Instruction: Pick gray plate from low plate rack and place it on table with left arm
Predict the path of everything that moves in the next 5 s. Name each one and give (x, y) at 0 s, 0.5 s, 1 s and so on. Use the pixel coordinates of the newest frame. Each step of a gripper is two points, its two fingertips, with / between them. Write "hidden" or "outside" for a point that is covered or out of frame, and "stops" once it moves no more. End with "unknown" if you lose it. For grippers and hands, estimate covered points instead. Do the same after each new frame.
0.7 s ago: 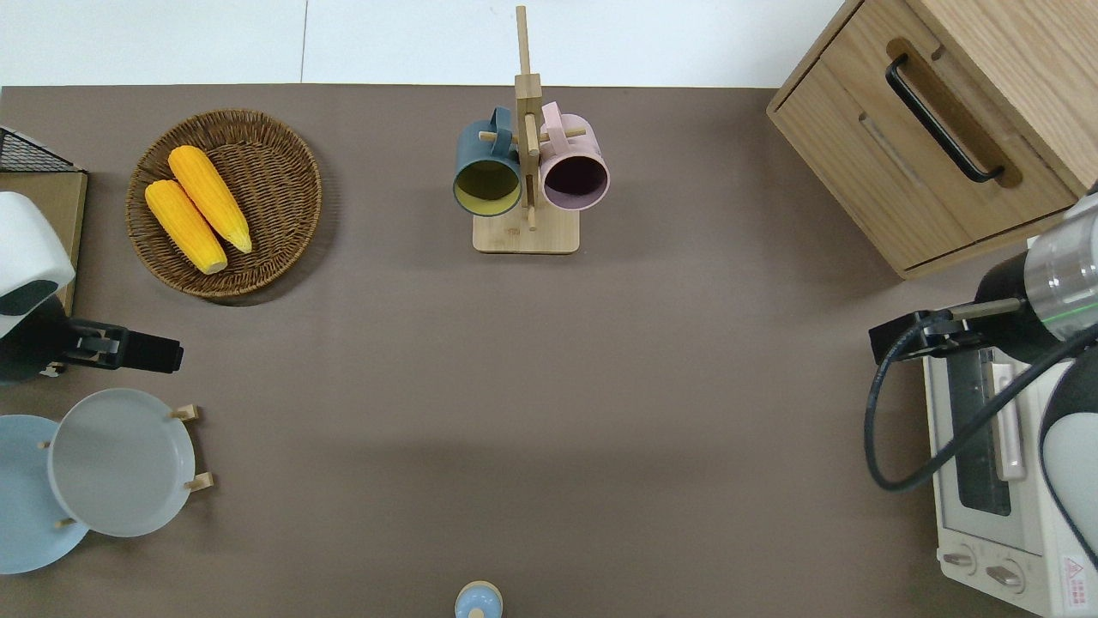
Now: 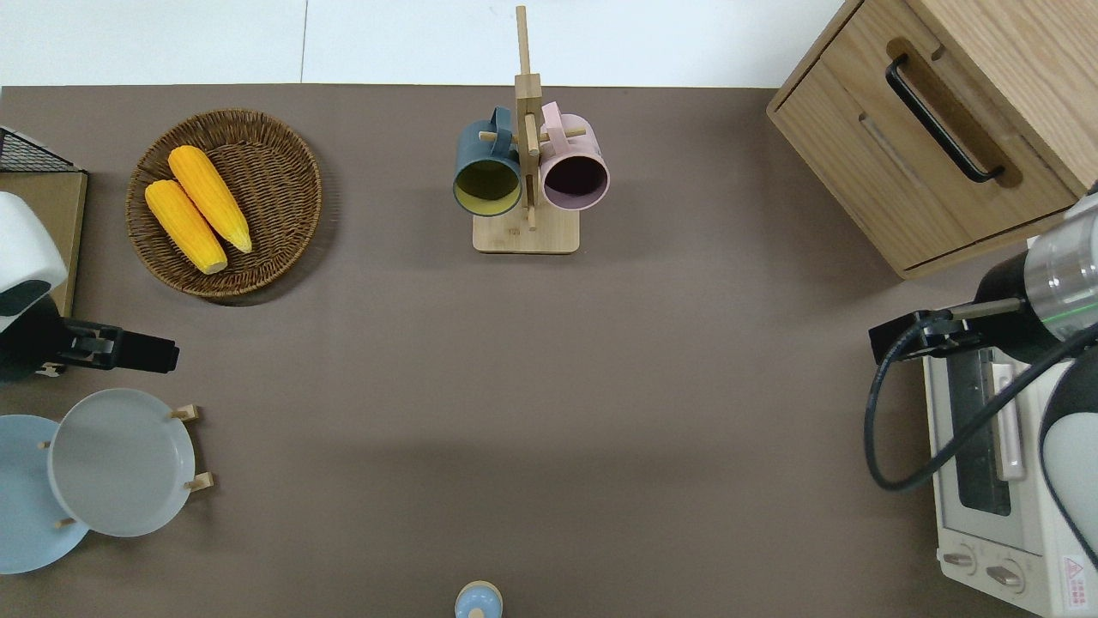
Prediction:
gray plate: (122, 462) (122, 462) (122, 462) (122, 462) (122, 462) (122, 462) (122, 462) (122, 462) (119, 460) (103, 459) (72, 458)
robot's left gripper: (172, 359)/(81, 346) (167, 367)/(75, 356) (133, 384)/(38, 381) (95, 420)/outside (92, 434)/(1, 443) (102, 442)/(17, 451) (104, 464)/(25, 472) (105, 465)/(33, 478) (79, 466)/(67, 468) (64, 463)/(53, 465) (18, 463)/(4, 465)

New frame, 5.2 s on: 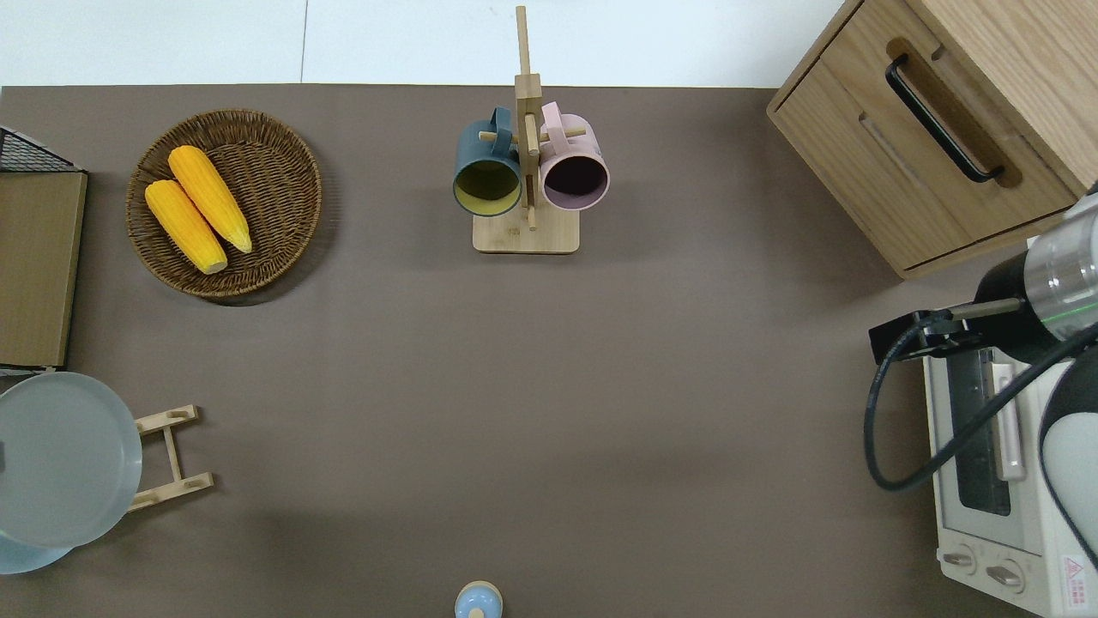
gray plate: (58, 458) (131, 450) (204, 442) (267, 438) (289, 449) (308, 459) (314, 461) (316, 462) (317, 459) (332, 455) (333, 455)
robot's left gripper: (1, 462)/outside (51, 446)/(38, 448) (166, 427)/(155, 428) (227, 430)/(218, 429) (263, 444)/(255, 443) (271, 449)/(264, 448) (288, 453)/(281, 452) (282, 451)/(269, 450) (280, 447)/(257, 445) (271, 438)/(244, 436) (230, 415)/(189, 414)

